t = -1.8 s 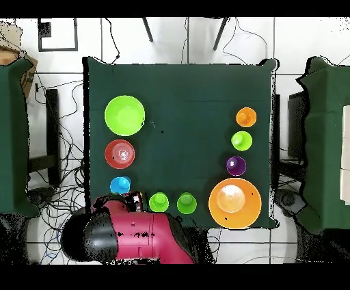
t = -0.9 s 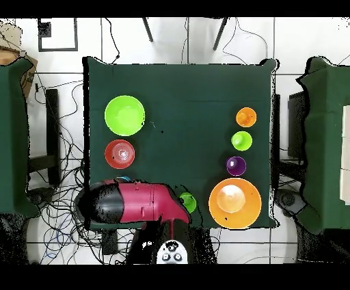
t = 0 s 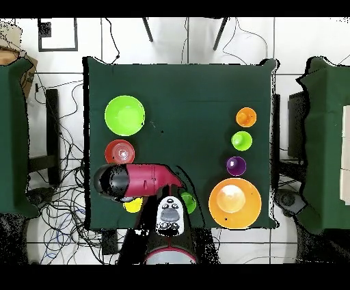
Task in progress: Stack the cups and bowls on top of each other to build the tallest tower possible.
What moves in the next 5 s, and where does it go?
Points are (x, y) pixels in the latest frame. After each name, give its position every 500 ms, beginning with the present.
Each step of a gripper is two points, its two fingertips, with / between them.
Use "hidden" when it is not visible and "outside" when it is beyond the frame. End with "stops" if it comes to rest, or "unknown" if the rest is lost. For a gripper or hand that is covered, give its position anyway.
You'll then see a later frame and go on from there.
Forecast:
gripper: (130, 181)/(141, 180) (131, 174)/(143, 173) (133, 167)/(145, 166) (139, 167)/(151, 166) (154, 169)/(166, 171) (164, 171)/(175, 174) (170, 172)/(181, 175) (181, 170)/(192, 174) (192, 170)/(203, 175) (199, 169)/(210, 174) (200, 169)/(212, 173)

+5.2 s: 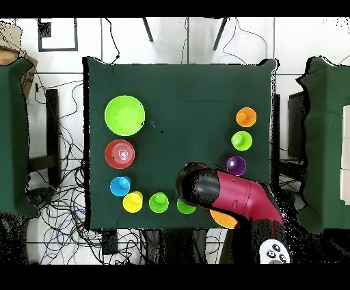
gripper: (200, 169)/(211, 173) (201, 170)/(212, 173) (202, 172)/(213, 175) (201, 174)/(212, 177) (199, 175)/(210, 178) (204, 173)/(214, 176) (206, 172)/(217, 175) (206, 173)/(217, 176) (205, 176)/(216, 179) (206, 180)/(216, 182) (208, 179)/(218, 181)

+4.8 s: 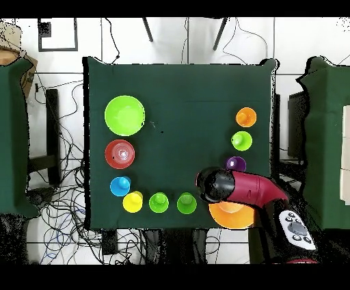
gripper: (207, 180)/(217, 182) (209, 177)/(220, 179) (213, 174)/(224, 175) (214, 171)/(225, 172) (213, 169)/(223, 170) (213, 169)/(223, 170) (217, 166)/(227, 167) (225, 161)/(237, 163) (228, 162)/(240, 165) (221, 170)/(232, 172) (218, 175)/(229, 177)

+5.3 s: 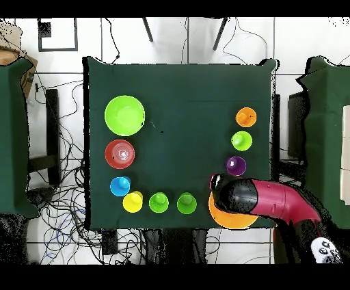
gripper: (221, 180)/(232, 182) (223, 186)/(234, 188) (218, 188)/(229, 189) (216, 191)/(227, 192) (211, 191)/(222, 191) (209, 197)/(220, 197) (208, 202)/(218, 202) (205, 206)/(215, 205) (204, 208)/(214, 208) stops

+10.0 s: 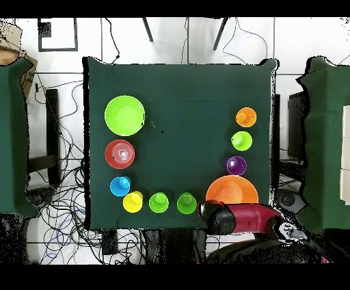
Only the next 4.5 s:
large orange bowl: (232, 201) (236, 203) (236, 203) (237, 203) (238, 202) (239, 201) (241, 196) (240, 185) stops
purple cup: (237, 165) (237, 165) (237, 165) (237, 165) (237, 165) (237, 165) (236, 163) (223, 152) (218, 145) (221, 143)
gripper: (207, 204)/(213, 204) (210, 202)/(214, 202) (210, 201)/(214, 201) (211, 200)/(214, 200) (211, 200)/(214, 199) (216, 197)/(217, 197) (219, 193)/(219, 193) (218, 190)/(218, 190) stops

